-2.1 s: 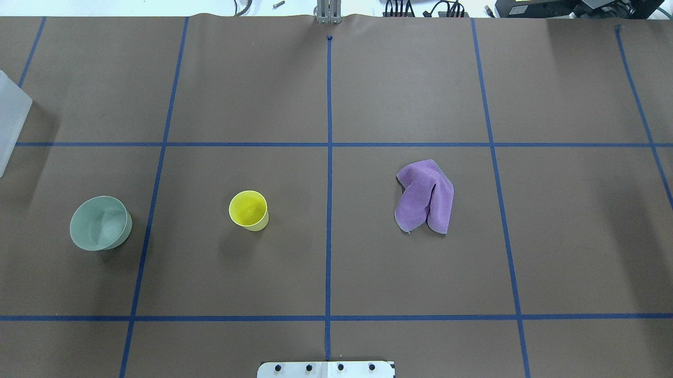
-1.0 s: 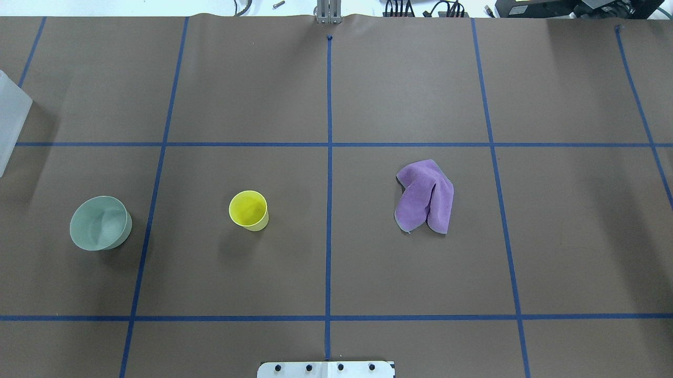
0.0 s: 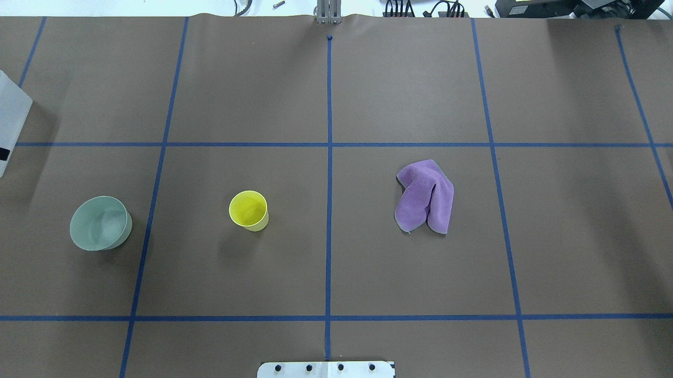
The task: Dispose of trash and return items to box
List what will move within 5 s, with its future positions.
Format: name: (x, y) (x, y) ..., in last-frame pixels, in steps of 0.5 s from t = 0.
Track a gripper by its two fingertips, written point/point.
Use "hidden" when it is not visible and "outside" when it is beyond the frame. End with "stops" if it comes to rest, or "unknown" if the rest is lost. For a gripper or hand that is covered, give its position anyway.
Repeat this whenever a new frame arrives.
pale green bowl: (101, 224) (102, 224) (103, 224) (103, 229) (77, 203) (14, 158) hidden hidden hidden hidden hidden
robot's left gripper: outside/(6, 154) (34, 192)/(70, 201) (66, 216)/(91, 224) (84, 221)/(85, 222) (57, 199)/(59, 199) outside outside outside outside outside outside

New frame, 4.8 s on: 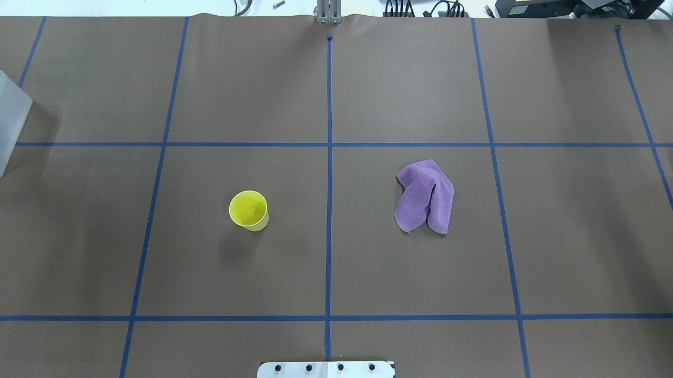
yellow cup: (249, 210) (249, 210) (249, 210) (249, 210) (249, 210) (248, 209) (193, 176) (137, 142) (82, 109) hidden hidden
robot's left gripper: outside outside (2, 84)/(41, 83) (147, 149)/(183, 151) (205, 198)/(240, 202) (223, 213)/(249, 216) (239, 213)/(240, 213) (198, 172)/(199, 172) (72, 111)/(74, 111) outside outside

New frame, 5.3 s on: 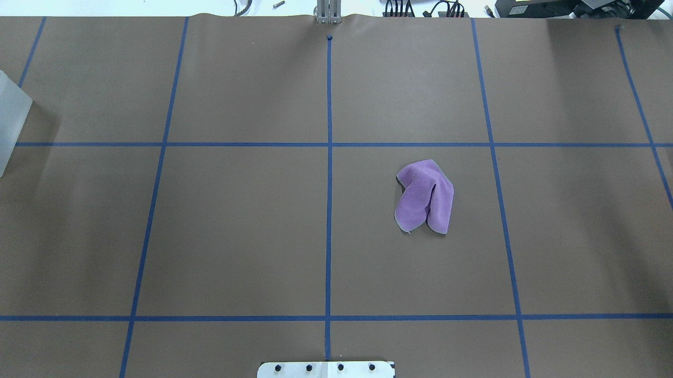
robot's right gripper: outside outside outside outside (670, 155)/outside (594, 155)/(638, 155) (479, 164)/(523, 167) (411, 176)/(455, 181) (397, 177)/(439, 179) (412, 177)/(446, 176) (420, 178)/(441, 178)

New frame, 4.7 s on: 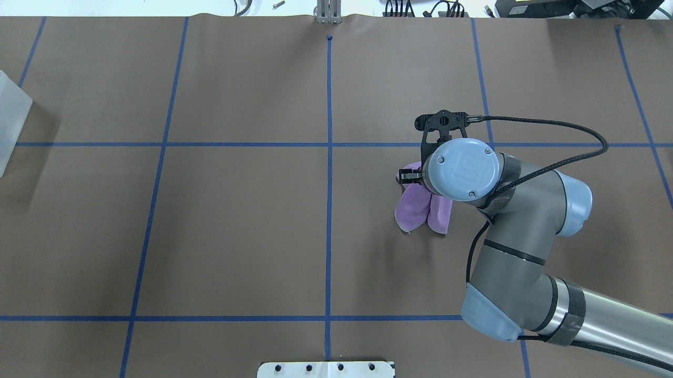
purple cloth: (425, 196) (425, 196) (430, 186) (439, 170) (543, 124) (669, 118) hidden hidden hidden hidden hidden
robot's right gripper: (415, 178)/(446, 177) (422, 178)/(439, 178) (431, 177)/(432, 177) (455, 145)/(456, 145) (572, 90)/(574, 90) outside outside outside outside outside outside

